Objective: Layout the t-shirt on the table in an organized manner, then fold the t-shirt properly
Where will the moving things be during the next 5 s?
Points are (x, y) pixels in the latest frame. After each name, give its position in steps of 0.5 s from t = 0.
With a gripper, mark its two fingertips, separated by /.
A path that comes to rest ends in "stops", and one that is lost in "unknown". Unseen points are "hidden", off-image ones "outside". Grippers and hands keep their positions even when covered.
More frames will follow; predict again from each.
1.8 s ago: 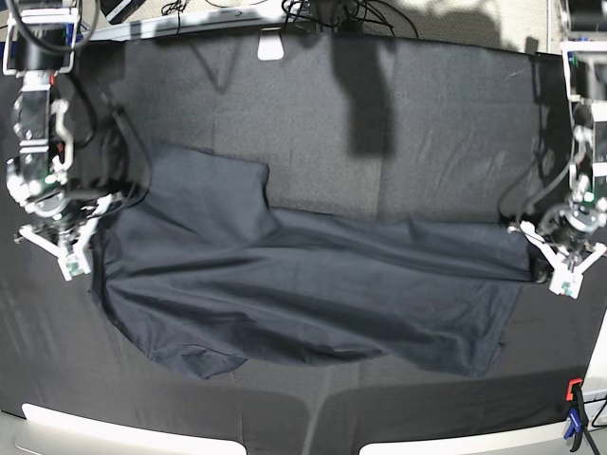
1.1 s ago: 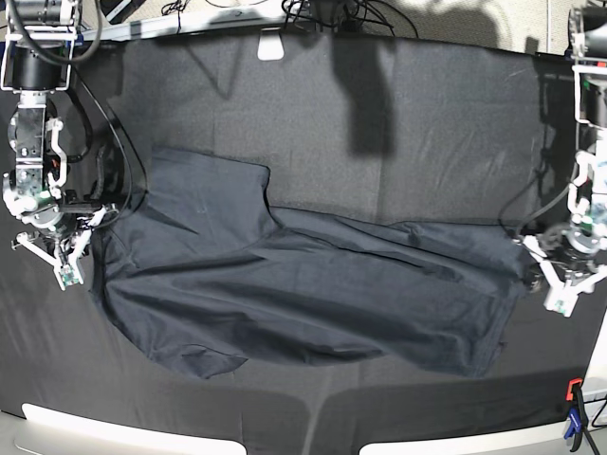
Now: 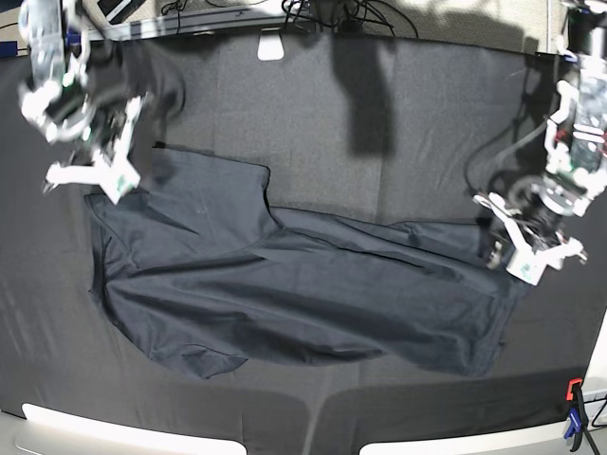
robot's right gripper: (133, 176)/(132, 176) (156, 156)/(136, 176) (176, 144)/(165, 165) (167, 147)/(157, 165) (172, 174)/(171, 176) (163, 268)/(162, 269) (166, 350)/(165, 351) (182, 355)/(181, 356) (183, 365)/(182, 366) (187, 333)/(186, 334) (237, 274)/(237, 274)

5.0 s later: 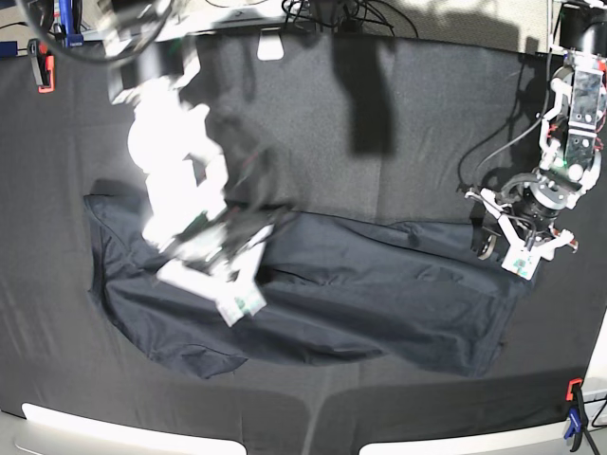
robot's left gripper: (501, 267)/(480, 257) (501, 268)/(480, 257) (501, 268)/(480, 257) (501, 268)/(480, 257) (511, 255)/(496, 236) (512, 246)/(507, 224) (519, 236)/(514, 214) (522, 245)/(517, 226) (525, 232)/(525, 231) stops
robot's right gripper: (237, 274)/(237, 274) (299, 266)/(298, 266) (314, 266)/(305, 269) (363, 245)/(351, 257) (262, 208)/(251, 222) (229, 207)/(218, 220) (205, 209)/(193, 220) (202, 207)/(190, 218) (203, 178)/(191, 191) (142, 144)/(128, 158) (162, 154)/(142, 177)

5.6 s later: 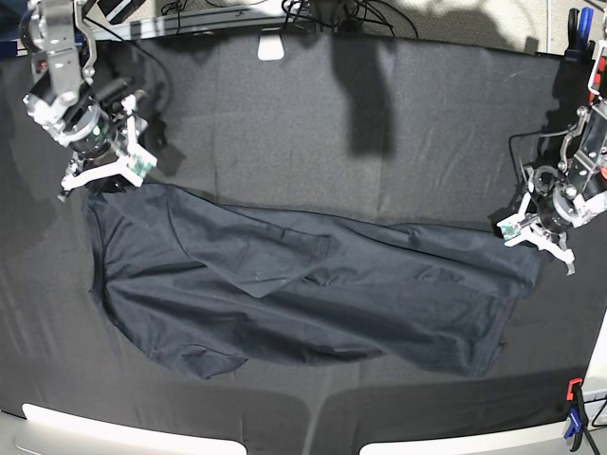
dark blue-grey t-shirt: (295, 282) (296, 282) (299, 286) (305, 269) (308, 239) (305, 202) (307, 189) (308, 182) stops
robot's left gripper: (522, 231)/(522, 230) (522, 231)/(522, 230) (522, 231)/(522, 230) (533, 222)/(533, 221) (551, 162)/(551, 161) (539, 93)/(539, 92) (539, 60)/(539, 59) (527, 66)/(521, 40) (532, 115)/(521, 85) (561, 240)/(536, 223) (558, 288)/(536, 287)
robot's right gripper: (144, 165)/(129, 189) (141, 184)/(129, 207) (129, 214)/(121, 229) (109, 214)/(107, 215) (103, 166)/(101, 167) (98, 107)/(97, 109) (98, 104)/(97, 106) (102, 75)/(92, 90) (93, 125)/(81, 141) (84, 213)/(69, 219) (69, 283)/(54, 284)

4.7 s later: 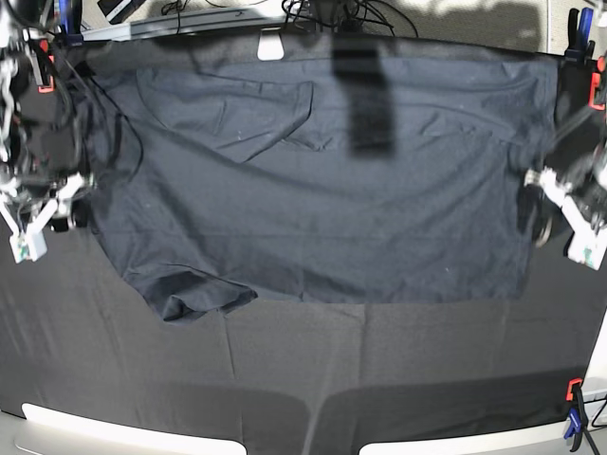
dark blue-grey t-shirt: (308, 181) (308, 181) (308, 181) (308, 181) (308, 181) (308, 181) (308, 181) (308, 181) (308, 181) (307, 186) (305, 196)
robot's left gripper: (559, 256)/(534, 245) (554, 296)/(535, 298) (531, 289)/(513, 294) (496, 280)/(489, 282) (491, 279)/(490, 279) (491, 282)/(491, 282) (490, 286)/(489, 286) (490, 286)/(489, 286) (489, 285)/(489, 286) (486, 304)/(486, 305) (497, 311)/(497, 312)
robot's right gripper: (83, 229)/(68, 232) (69, 278)/(55, 279) (72, 265)/(49, 264) (77, 268)/(54, 266) (112, 301)/(91, 296) (138, 267)/(115, 266) (133, 272)/(114, 272) (116, 304)/(96, 305) (125, 268)/(107, 270) (116, 293)/(115, 294) (97, 291)/(96, 291)

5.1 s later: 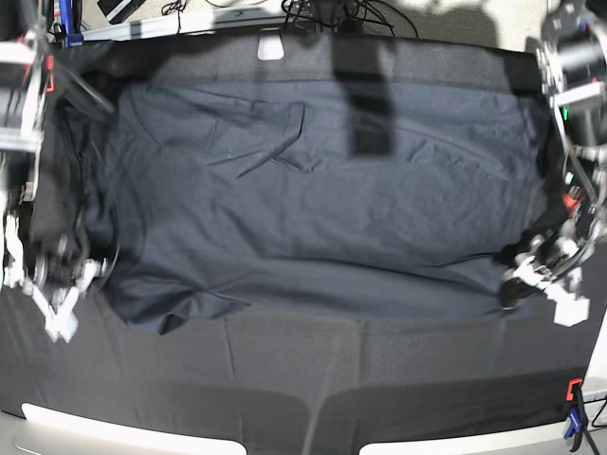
dark blue-grey t-shirt: (304, 199) (301, 188) (297, 172) (295, 163) stops
robot's left gripper: (509, 306)/(508, 306) (512, 287)/(512, 287) (532, 252)/(532, 252) (524, 219)/(524, 219) (548, 243)/(531, 242) (553, 269)/(534, 266) (553, 269)/(534, 266) (553, 269)/(534, 265) (553, 267)/(534, 264) (543, 265)/(524, 262) (543, 265)/(524, 262)
robot's right gripper: (106, 282)/(105, 283) (78, 255)/(77, 256) (85, 210)/(84, 210) (75, 179)/(75, 179) (82, 209)/(63, 210) (155, 273)/(137, 275) (170, 271)/(153, 273) (174, 260)/(167, 260) (162, 290)/(162, 290) (170, 284)/(148, 290) (171, 256)/(155, 260)

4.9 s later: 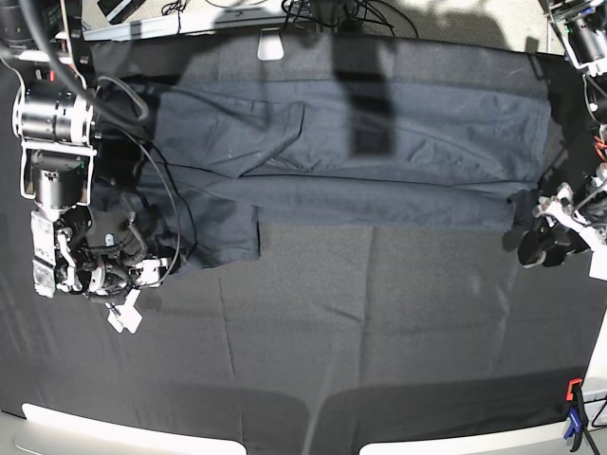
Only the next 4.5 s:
robot's right gripper: (173, 261)/(152, 265) (171, 252)/(169, 253) (166, 274)/(165, 275) (185, 245)/(184, 245) (195, 149)/(194, 149) (202, 185)/(180, 209) (215, 181)/(198, 206) (204, 194)/(189, 215) (195, 211)/(195, 212) (198, 206)/(198, 206)

